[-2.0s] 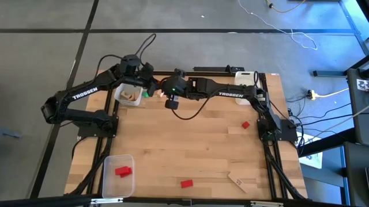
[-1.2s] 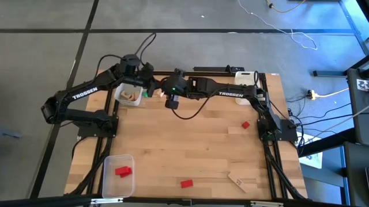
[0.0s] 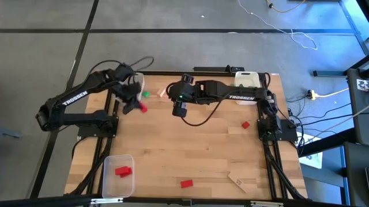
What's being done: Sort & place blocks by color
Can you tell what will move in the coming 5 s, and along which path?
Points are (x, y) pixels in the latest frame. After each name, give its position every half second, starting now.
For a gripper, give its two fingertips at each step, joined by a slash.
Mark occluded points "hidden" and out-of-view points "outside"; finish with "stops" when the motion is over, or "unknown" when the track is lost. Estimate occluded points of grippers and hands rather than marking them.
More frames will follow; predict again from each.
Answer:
red rectangular block: (142, 107) (117, 129) (110, 135) (114, 139) (115, 146) hidden hidden hidden (125, 187) stops
robot's left gripper: (143, 107)/(143, 108) (117, 129)/(117, 130) (110, 134)/(110, 135) (114, 139)/(114, 140) (116, 146)/(115, 147) (114, 162)/(114, 163) (115, 179)/(115, 180) (117, 183)/(118, 185) stops
robot's right gripper: (172, 100)/(175, 89) (172, 110)/(173, 100) (171, 116)/(173, 106) (171, 116)/(173, 106) (181, 121)/(180, 111) (188, 126)/(184, 115) stops

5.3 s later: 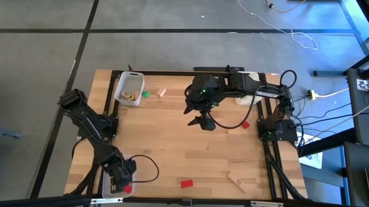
small red cube: (246, 125) (246, 125) (246, 125) (246, 125) (246, 125) (246, 125) (246, 125) (246, 125) (246, 125) (245, 125) (237, 125)
robot's left gripper: (119, 177)/(119, 182) (125, 159)/(126, 163) (134, 128)/(134, 132) (129, 123)/(128, 128) (127, 119)/(127, 123) (128, 116)/(128, 121) (129, 111)/(129, 115) (129, 108)/(129, 113) stops
robot's right gripper: (188, 126)/(184, 115) (198, 128)/(194, 118) (209, 131)/(205, 121) (207, 130)/(208, 121) (212, 120)/(213, 110) (229, 114)/(231, 104) (235, 117)/(242, 110) (237, 116)/(246, 113) (245, 121)/(255, 119) (241, 126)/(251, 125) (232, 125)/(241, 125)

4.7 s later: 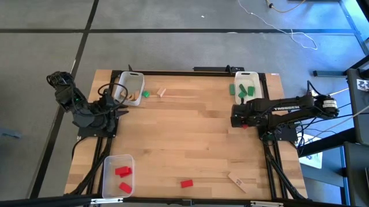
small red cube: (244, 125) (231, 125) (231, 125) hidden hidden hidden (203, 106) (175, 100) (159, 99) stops
robot's left gripper: (129, 108)/(130, 112) (129, 108)/(129, 112) (129, 107)/(129, 112) (129, 108)/(129, 112) (129, 107)/(129, 112) (129, 107)/(129, 112) (129, 105)/(130, 108) (129, 101)/(131, 103) (131, 103)/(133, 104) (132, 102)/(133, 103) (132, 104)/(134, 106)
robot's right gripper: (241, 126)/(250, 125) (225, 124)/(233, 123) (226, 125)/(233, 123) (227, 126)/(233, 122) (228, 126)/(233, 122) (219, 120)/(222, 118) (201, 106)/(203, 102) (172, 102)/(173, 97) (155, 101)/(155, 95) stops

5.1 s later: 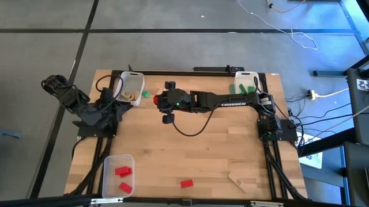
robot's left gripper: (132, 104)/(134, 106) (136, 100)/(139, 101) (147, 101)/(150, 104) (148, 107)/(148, 113) (148, 101)/(148, 106) (148, 101)/(149, 106) (150, 102)/(151, 106) (150, 101)/(151, 107) (151, 98)/(153, 101) (154, 98)/(156, 100) (156, 99)/(158, 102)

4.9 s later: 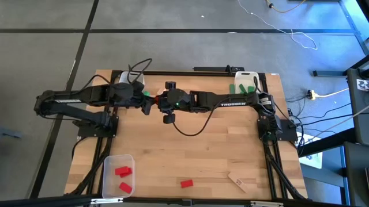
robot's left gripper: (155, 99)/(157, 101) (158, 100)/(160, 102) (158, 100)/(161, 102) (157, 99)/(160, 101) (154, 100)/(155, 102) (154, 100)/(156, 103) (152, 99)/(154, 102) (152, 97)/(155, 100) (151, 99)/(154, 102) (152, 100)/(154, 104) (152, 105)/(153, 109)
robot's right gripper: (156, 103)/(156, 97) (156, 103)/(156, 97) (156, 103)/(157, 97) (156, 103)/(157, 97) (156, 103)/(156, 98) (157, 103)/(157, 98) (157, 103)/(157, 98) (157, 103)/(157, 98) (168, 113)/(169, 108) (177, 124)/(177, 120) (179, 127)/(179, 123)

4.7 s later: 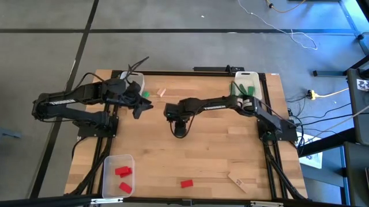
robot's left gripper: (152, 103)/(153, 107) (152, 105)/(153, 109) (151, 105)/(152, 109) (150, 104)/(151, 108) (146, 104)/(148, 106) (143, 101)/(146, 103) (141, 100)/(146, 104) (136, 105)/(141, 110) (136, 105)/(141, 109) stops
robot's right gripper: (178, 126)/(178, 121) (179, 127)/(179, 123) (178, 128)/(179, 122) (178, 128)/(179, 122) (178, 128)/(179, 122) (178, 128)/(179, 122) (178, 128)/(179, 122) (178, 128)/(178, 122) (177, 128)/(178, 122) (177, 128)/(178, 122) (171, 123)/(172, 117)

